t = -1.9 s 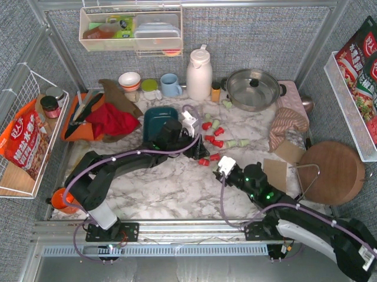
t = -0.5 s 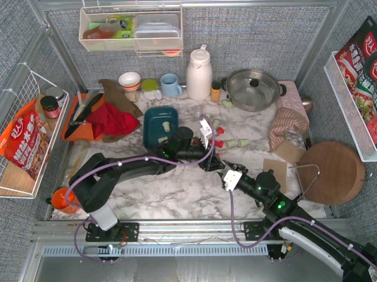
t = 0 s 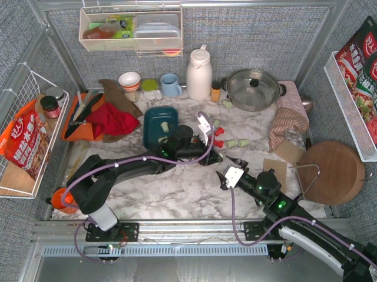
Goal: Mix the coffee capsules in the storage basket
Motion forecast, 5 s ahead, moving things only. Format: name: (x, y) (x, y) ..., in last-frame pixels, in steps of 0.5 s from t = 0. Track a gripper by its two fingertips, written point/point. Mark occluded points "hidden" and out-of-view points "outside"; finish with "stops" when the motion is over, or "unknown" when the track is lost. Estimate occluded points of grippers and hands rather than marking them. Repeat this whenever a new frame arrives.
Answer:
pale green coffee capsule: (221, 156) hidden hidden hidden hidden (156, 130) (158, 130) hidden hidden hidden hidden
red coffee capsule: hidden (214, 157) hidden hidden (212, 162) (214, 156) (209, 149) (180, 125) hidden hidden hidden
robot's left gripper: (221, 156)/(223, 158) (173, 124)/(177, 124) (154, 127)/(171, 124) (161, 130)/(178, 130) (187, 136)/(200, 140) (205, 150)/(212, 157) (213, 154)/(216, 157) (178, 128)/(183, 129) (154, 130)/(172, 128) (152, 130)/(170, 128) (170, 136)/(185, 138)
robot's right gripper: (216, 171)/(225, 157) (217, 158)/(232, 150) (210, 162)/(224, 156) (210, 159)/(220, 155) (210, 162)/(217, 157) (210, 161)/(216, 153) (208, 161)/(215, 151) (206, 153)/(220, 146) (196, 158)/(211, 158) (198, 161)/(208, 161) (197, 164)/(204, 160)

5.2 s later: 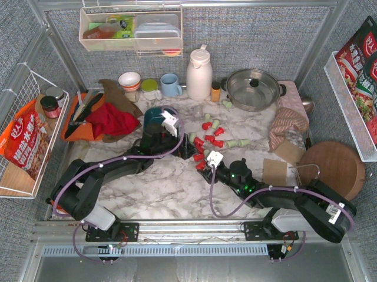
red coffee capsule: (201, 165) (205, 161) (203, 159) hidden hidden hidden hidden hidden hidden hidden (163, 133)
pale green coffee capsule: (206, 154) (206, 154) hidden hidden hidden hidden hidden hidden hidden hidden (205, 146)
robot's left gripper: (185, 143)/(198, 149) (199, 149)/(206, 157) (206, 155)/(208, 160) (178, 132)/(184, 133) (152, 132)/(169, 129) (148, 132)/(165, 129) (150, 133)/(167, 130) (150, 133)/(167, 130) (152, 132)/(169, 130) (175, 136)/(191, 140) (194, 142)/(202, 149)
robot's right gripper: (197, 169)/(202, 161) (200, 164)/(206, 155) (199, 163)/(206, 153) (200, 155)/(213, 144) (194, 158)/(207, 154) (189, 159)/(202, 155) (193, 161)/(203, 156) (191, 160)/(202, 154) (192, 157)/(199, 154) (192, 163)/(197, 155) (192, 154)/(197, 146)

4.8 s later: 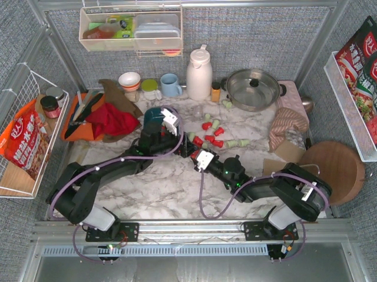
red coffee capsule: (194, 155) hidden (186, 132) (177, 130) (173, 129) (173, 129) hidden hidden hidden hidden (173, 129)
pale green coffee capsule: (205, 146) (205, 146) hidden hidden hidden hidden (202, 155) (200, 147) (201, 142) (194, 132) hidden
robot's left gripper: (186, 139)/(198, 146) (198, 144)/(203, 150) (186, 132)/(191, 134) (159, 121)/(170, 121) (153, 124)/(170, 122) (158, 124)/(174, 124) (176, 127)/(191, 130) (193, 135)/(203, 141) (199, 140)/(205, 146) (201, 141)/(204, 145) (168, 122)/(175, 122)
robot's right gripper: (191, 156)/(196, 148) (192, 152)/(198, 144) (193, 151)/(204, 139) (202, 146)/(215, 142) (201, 147)/(210, 144) (201, 147)/(205, 145) (199, 157)/(203, 153) (197, 148)/(200, 143) (199, 146)/(202, 142) (198, 147)/(206, 138) (198, 139)/(209, 131)

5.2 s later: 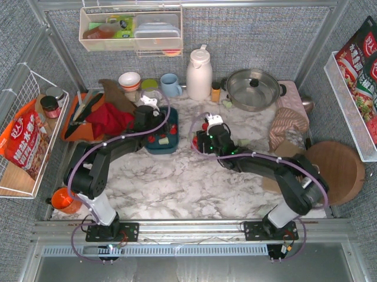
red coffee capsule: (196, 146) hidden hidden (194, 155) (194, 151) (196, 145) (199, 143) (197, 144) (189, 137) (172, 136) (173, 140)
robot's left gripper: (161, 126)/(172, 126) (149, 126)/(166, 124) (150, 125)/(167, 124) (162, 125)/(177, 125) (188, 134)/(198, 139) (192, 135)/(200, 140) (198, 141)/(203, 147) (200, 143)/(202, 146) (185, 130)/(189, 132) (156, 125)/(173, 125) (151, 125)/(168, 124)
robot's right gripper: (197, 143)/(210, 140) (189, 147)/(203, 147) (191, 143)/(201, 144) (194, 148)/(203, 146) (188, 151)/(194, 142) (192, 151)/(198, 142) (194, 148)/(200, 139) (193, 149)/(199, 140) (194, 149)/(206, 135) (195, 142)/(211, 143) (193, 134)/(207, 139)

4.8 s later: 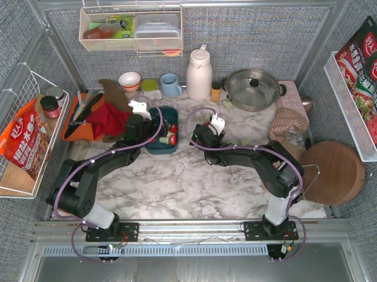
red coffee capsule: hidden hidden hidden hidden hidden (190, 146) (194, 144) (196, 144) hidden (173, 129) (157, 134)
robot's left gripper: (151, 124)/(168, 123) (152, 125)/(169, 124) (152, 126)/(169, 126) (156, 125)/(172, 125) (168, 128)/(182, 130) (184, 133)/(191, 136) (189, 135)/(195, 140) (193, 139)/(199, 145) (197, 142)/(200, 146) (170, 123)/(175, 124) (155, 119)/(170, 117)
robot's right gripper: (194, 137)/(209, 142) (195, 136)/(207, 141) (195, 137)/(203, 140) (195, 139)/(204, 140) (184, 146)/(190, 138) (184, 149)/(188, 139) (187, 146)/(193, 137) (188, 147)/(193, 138) (186, 147)/(192, 136) (192, 139)/(208, 124) (192, 137)/(202, 123)

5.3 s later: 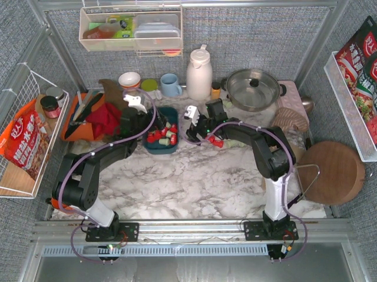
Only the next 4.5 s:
pale green coffee capsule: hidden hidden hidden (194, 133) (195, 131) (191, 128) (176, 120) (168, 122) stops
robot's left gripper: (152, 119)/(167, 118) (152, 121)/(168, 119) (156, 121)/(171, 120) (178, 131)/(190, 135) (188, 130)/(196, 136) (194, 131)/(198, 134) (171, 119)/(176, 119) (150, 128)/(166, 124) (143, 124)/(159, 120) (144, 123)/(161, 120)
robot's right gripper: (187, 140)/(192, 126) (185, 144)/(188, 133) (190, 145)/(192, 137) (189, 136)/(193, 128) (189, 136)/(194, 127) (189, 138)/(195, 127) (198, 128)/(216, 117) (215, 143)/(232, 143) (214, 142)/(229, 143) (212, 142)/(227, 144)

